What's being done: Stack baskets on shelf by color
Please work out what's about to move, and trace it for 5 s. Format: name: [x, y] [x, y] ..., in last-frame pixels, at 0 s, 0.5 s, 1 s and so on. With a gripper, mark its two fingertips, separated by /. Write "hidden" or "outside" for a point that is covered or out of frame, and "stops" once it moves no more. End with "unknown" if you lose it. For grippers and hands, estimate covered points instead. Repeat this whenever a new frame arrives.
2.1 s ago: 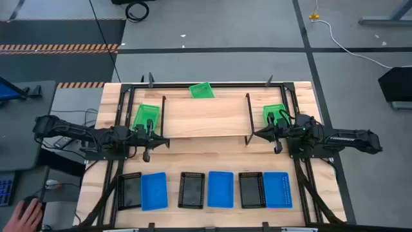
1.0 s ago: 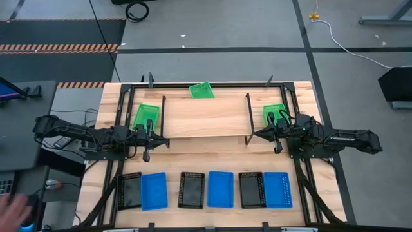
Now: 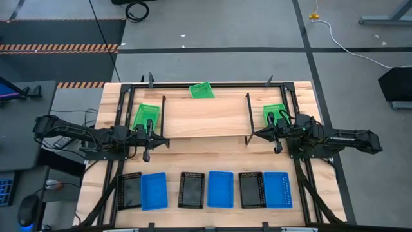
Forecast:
robot's left gripper: [169, 140]/[169, 141] [169, 140]/[169, 141] [169, 138]/[169, 140] [168, 131]/[168, 132] [162, 118]/[163, 119] [159, 103]/[159, 104] [151, 93]/[151, 93] [155, 98]/[155, 99] [162, 110]/[162, 111] [162, 104]/[163, 106] [162, 102]/[163, 105]
robot's right gripper: [254, 133]/[254, 132] [254, 133]/[254, 132] [254, 133]/[254, 132] [254, 131]/[254, 131] [263, 116]/[263, 115] [261, 102]/[261, 102] [266, 86]/[266, 85] [267, 101]/[268, 101] [273, 120]/[280, 118] [275, 131]/[278, 125] [273, 132]/[278, 126]

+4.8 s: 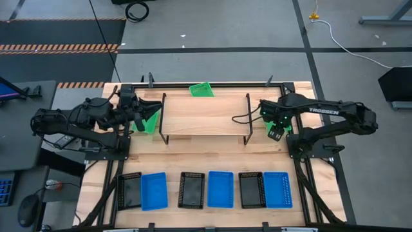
green plastic basket: [277, 119] [277, 119] [277, 119] [277, 119] [277, 119] [279, 117] [270, 90] [251, 84] [238, 101] [236, 111] [229, 113]
robot's right gripper: [277, 132]/[281, 125] [271, 130]/[277, 126] [262, 120]/[270, 120] [264, 116]/[271, 118] [265, 123]/[272, 124] [269, 121]/[269, 121] [266, 94]/[266, 94] [248, 87]/[249, 86] [234, 106]/[235, 106] [227, 113]/[230, 112] [232, 108]/[239, 106]

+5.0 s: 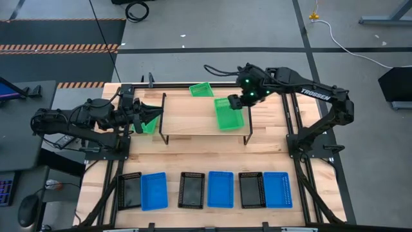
robot's left gripper: [163, 109]/[164, 110] [163, 109]/[164, 110] [163, 109]/[164, 110] [164, 110]/[164, 111] [164, 110]/[164, 112] [165, 116]/[165, 119] [165, 119]/[165, 121] [165, 119]/[165, 122] [165, 121]/[164, 124] [165, 121]/[164, 124] [170, 138]/[169, 142]
robot's right gripper: [232, 108]/[239, 106] [239, 105]/[246, 103] [237, 108]/[244, 106] [238, 109]/[245, 107] [243, 108]/[249, 106] [242, 113]/[247, 112] [243, 115]/[243, 115] [245, 114]/[246, 114] [245, 115]/[247, 115] [243, 112]/[248, 112] [242, 124]/[246, 122]

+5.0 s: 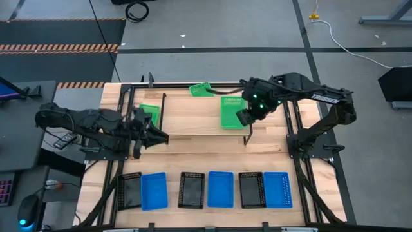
black plastic basket: [192, 190] [192, 190] [192, 190] [192, 190] [192, 189] [195, 180] [200, 157] [204, 128] [206, 116] [206, 114] [207, 113]
robot's left gripper: [170, 138]/[169, 142] [183, 156]/[183, 162] [187, 185]/[186, 196] [189, 203]/[187, 216] [190, 202]/[188, 213] [190, 196]/[190, 197] [196, 173]/[196, 174] [201, 142]/[201, 143] [199, 127]/[199, 127] [204, 130]/[204, 131] [207, 128]/[207, 129]
robot's right gripper: [242, 124]/[246, 122] [255, 144]/[256, 139] [271, 148]/[272, 140] [276, 148]/[278, 138] [276, 148]/[278, 139] [276, 148]/[278, 139] [273, 143]/[276, 134] stops

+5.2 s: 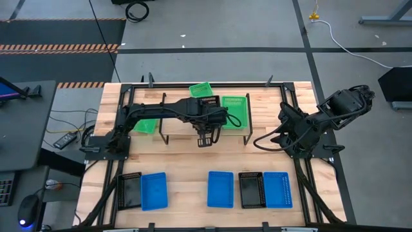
blue plastic basket: [154, 191] [154, 191] [154, 191] [154, 191] [154, 191] [154, 191] [154, 191] [154, 191] [157, 183] [165, 163] [173, 143]
robot's left gripper: [206, 128]/[207, 129] [201, 127]/[201, 127] [203, 125]/[203, 128] [203, 121]/[203, 126] [197, 145]/[197, 152] [178, 173]/[179, 181] [160, 204]/[161, 212] [153, 204]/[154, 212] [153, 204]/[153, 209] [167, 195]/[167, 196] [171, 162]/[171, 162]
robot's right gripper: [271, 141]/[275, 132] [271, 141]/[275, 133] [271, 141]/[275, 133] [272, 141]/[275, 133] [272, 141]/[275, 133] [273, 146]/[276, 137] [275, 152]/[277, 142] [273, 159]/[275, 150] [273, 159]/[275, 150] [274, 158]/[276, 149] [271, 155]/[274, 145]

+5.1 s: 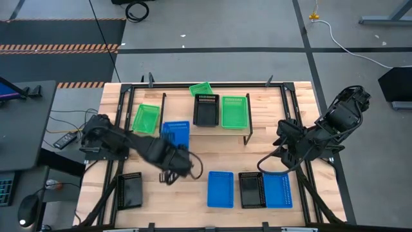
blue plastic basket: [175, 139] [174, 122] [174, 111] [177, 109] stops
robot's left gripper: [172, 156]/[172, 156] [172, 131]/[172, 131] [174, 127]/[174, 127] [176, 125]/[176, 125] [176, 126]/[176, 127] [176, 128]/[176, 128] [173, 127]/[173, 130] [175, 121]/[175, 125] [157, 108]/[158, 112] [142, 116]/[143, 121] [137, 126]/[139, 133]

